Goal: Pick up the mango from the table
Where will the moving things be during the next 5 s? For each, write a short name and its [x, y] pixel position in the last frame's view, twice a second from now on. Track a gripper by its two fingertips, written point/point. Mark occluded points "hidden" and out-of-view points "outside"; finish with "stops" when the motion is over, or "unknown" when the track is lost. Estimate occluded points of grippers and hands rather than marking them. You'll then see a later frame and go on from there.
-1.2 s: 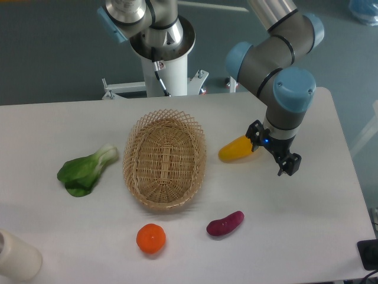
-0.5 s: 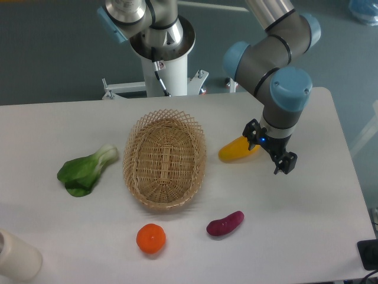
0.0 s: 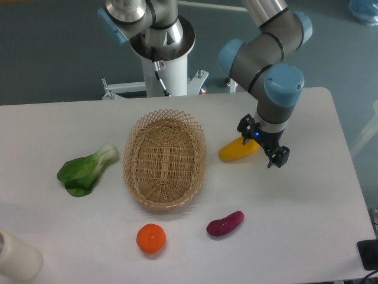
yellow mango: [239, 148] [239, 148] [239, 148] [239, 148] [239, 148] [239, 148] [240, 148] [242, 149] [246, 151] [256, 155] [265, 160]
gripper: [269, 165]/[246, 144] [263, 162]/[242, 141] [261, 157]/[241, 135] [252, 153]/[233, 131] [250, 152]/[231, 131] [252, 155]/[231, 136] [250, 155]/[229, 136] [247, 157]/[230, 142] [251, 158]/[238, 146] [265, 162]/[251, 149] [271, 168]/[257, 156]

